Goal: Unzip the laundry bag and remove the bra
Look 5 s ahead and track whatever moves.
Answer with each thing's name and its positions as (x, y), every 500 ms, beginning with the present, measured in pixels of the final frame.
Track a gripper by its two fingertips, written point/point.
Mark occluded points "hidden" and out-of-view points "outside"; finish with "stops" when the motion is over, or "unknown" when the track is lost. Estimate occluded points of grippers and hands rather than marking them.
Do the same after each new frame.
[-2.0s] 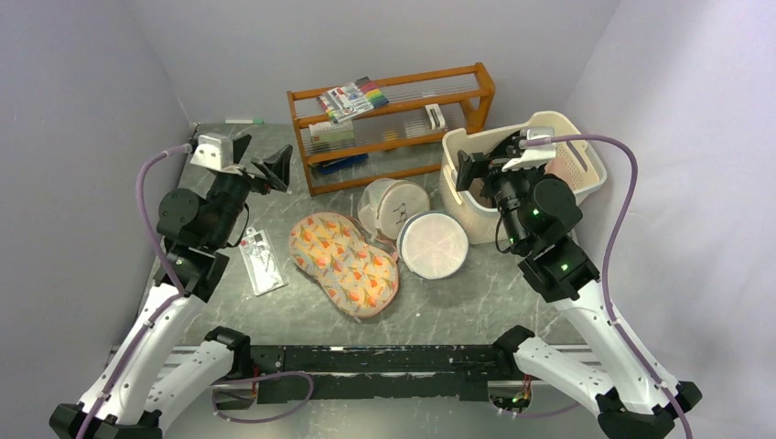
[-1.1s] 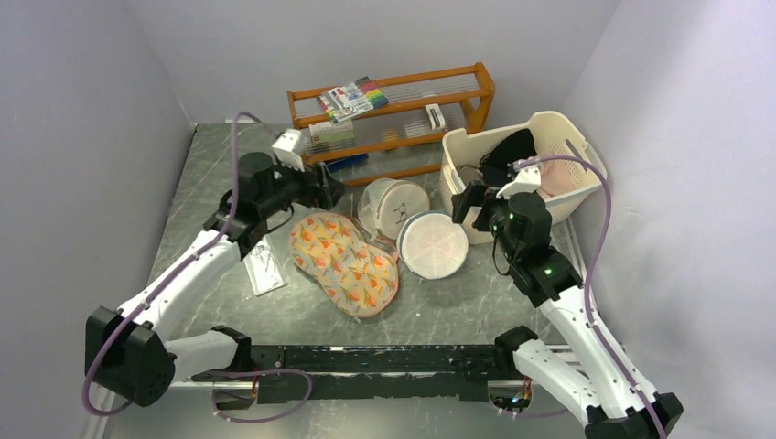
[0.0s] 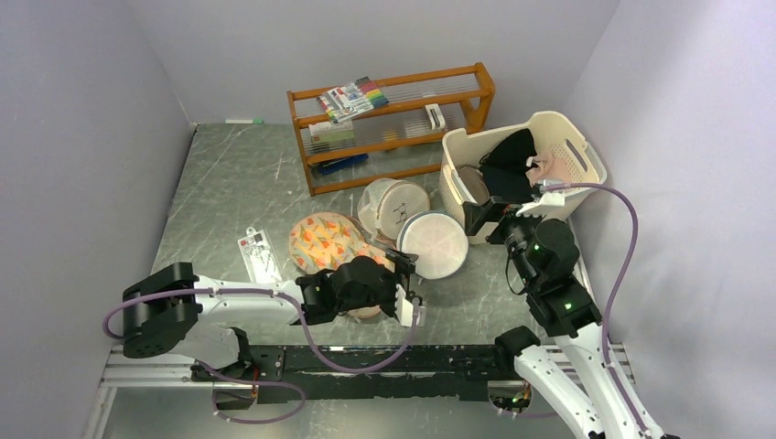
white mesh laundry bag with grey zipper: (432, 245) (435, 243) (431, 245) (410, 245) (384, 246) (390, 246) (391, 250) (393, 253) (394, 252) (395, 248) (396, 244)
orange patterned pouch: (344, 264) (344, 264) (344, 264) (337, 267) (324, 273) stops
robot's left gripper: (419, 258)/(415, 292) (417, 240)/(413, 267) (417, 257)/(415, 265) (386, 257)/(386, 258) (350, 244)/(351, 245) (369, 239)/(370, 240) (372, 242)/(372, 242) (370, 245)/(375, 251) (362, 250)/(373, 261) (376, 241)/(377, 242) (376, 236)/(376, 236)
robot's right gripper: (466, 201)/(503, 204) (460, 203)/(497, 205) (452, 205)/(488, 207) (433, 210)/(466, 210) (395, 230)/(421, 223) (389, 240)/(411, 225) (377, 244)/(390, 236) (381, 235)/(390, 231) (383, 235)/(392, 230) (385, 237)/(400, 229) (394, 228)/(414, 218)

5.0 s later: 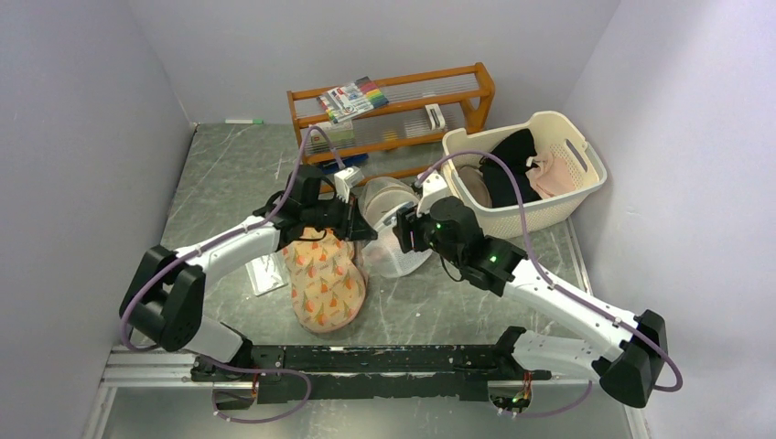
robot's left gripper: (376, 236)/(376, 237) (377, 241)/(378, 241) (377, 240)/(377, 240) (377, 239)/(377, 239) (377, 239)/(377, 239) (377, 240)/(377, 240) (376, 241)/(376, 241) (376, 241)/(376, 241) (373, 241)/(373, 241) (372, 236)/(376, 242) (385, 228)/(393, 239)
robot's right gripper: (394, 228)/(414, 218) (386, 226)/(399, 220) (389, 225)/(398, 221) (396, 219)/(398, 219) (401, 216)/(403, 215) (401, 217)/(418, 211) (400, 217)/(412, 212) (401, 217)/(405, 215) (412, 211)/(413, 211) (404, 222)/(405, 221) (399, 227)/(400, 226)

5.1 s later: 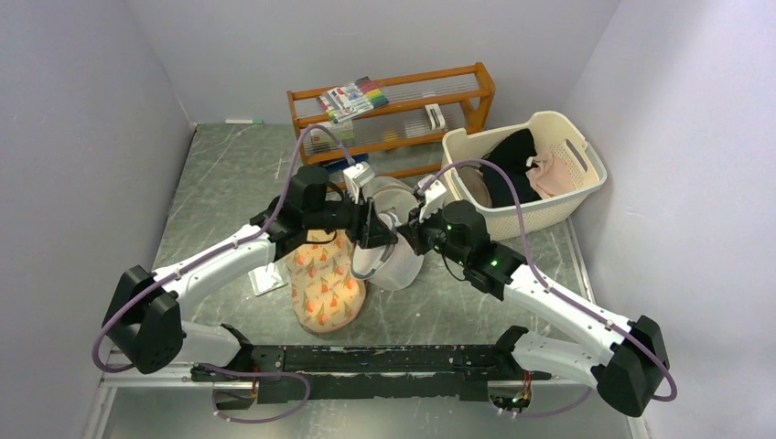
robot's right gripper: (398, 227)/(399, 226) (396, 228)/(397, 227) (398, 227)/(399, 226) (414, 219)/(415, 219) (406, 231)/(407, 230) (401, 234)/(402, 234) (399, 234)/(400, 234) (409, 223)/(410, 222) (406, 231)/(407, 230) (399, 237)/(399, 236) (400, 231)/(401, 230)

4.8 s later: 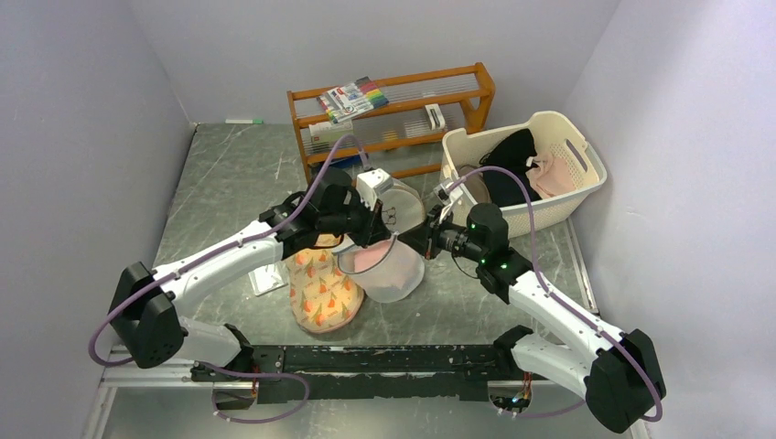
pink bra: (378, 262) (388, 267) (386, 266) (383, 263) (383, 262) (386, 268) (392, 269) (396, 270) (392, 268) stops
robot's left gripper: (390, 236)/(391, 236) (385, 230)/(385, 230) (379, 228)/(389, 238) (383, 233)/(390, 240) (386, 236)/(386, 236) (382, 245)/(382, 245) (387, 245)/(387, 245) (388, 233)/(388, 233) (370, 211)/(370, 211) (360, 207)/(360, 207) (346, 209)/(346, 209)
robot's right gripper: (399, 235)/(399, 235) (407, 228)/(408, 228) (406, 230)/(406, 230) (401, 234)/(402, 234) (403, 234)/(404, 234) (402, 235)/(403, 234) (397, 240)/(398, 239) (409, 224)/(423, 219) (403, 243)/(431, 233) (405, 261)/(436, 254) (422, 250)/(440, 248)

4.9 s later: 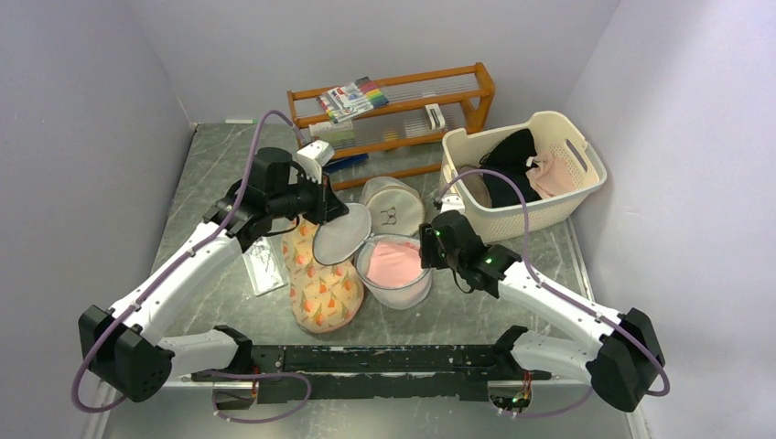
robot's left gripper: (347, 209)/(347, 209) (339, 215)/(339, 215) (334, 221)/(338, 222) (316, 203)/(342, 212) (317, 161)/(343, 178) (312, 173)/(338, 192) (323, 184)/(346, 201) stops
robot's right gripper: (421, 251)/(440, 248) (429, 243)/(446, 241) (433, 238)/(450, 235) (429, 234)/(453, 230) (418, 224)/(453, 218) (388, 231)/(420, 220) (381, 257)/(399, 250) (384, 286)/(400, 277) (385, 261)/(399, 257) (376, 250)/(392, 245) (375, 249)/(389, 245)

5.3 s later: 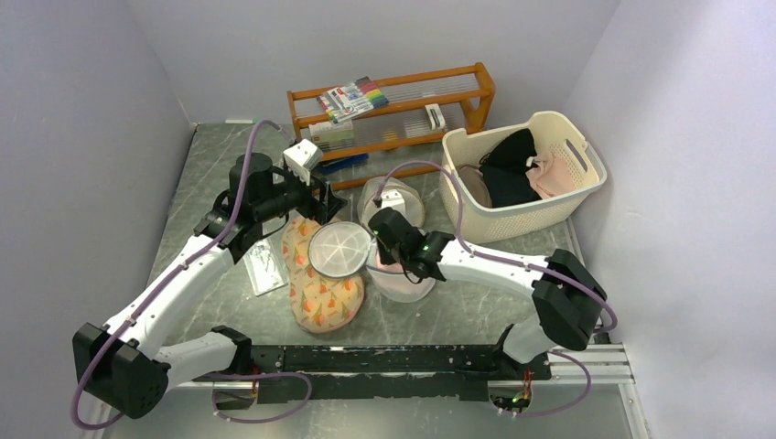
pink bra: (399, 263) (396, 258) (395, 248) (393, 237) (394, 224) (389, 214) (375, 215) (361, 221) (360, 226) (358, 232) (354, 229)
robot's left gripper: (324, 183)/(346, 201) (324, 184)/(346, 201) (326, 185)/(348, 203) (348, 201)/(359, 228) (360, 216)/(370, 252) (353, 206)/(368, 237) (352, 208)/(361, 222) (348, 207)/(348, 207) (350, 207)/(350, 207) (349, 206)/(349, 206) (343, 200)/(343, 200)
robot's right gripper: (382, 247)/(384, 246) (385, 234)/(386, 234) (389, 220)/(390, 219) (400, 203)/(402, 203) (409, 185)/(411, 185) (396, 176)/(397, 176) (378, 177)/(379, 177) (355, 201)/(380, 194) (371, 223)/(390, 204) (367, 238)/(373, 219) (368, 237)/(373, 218)

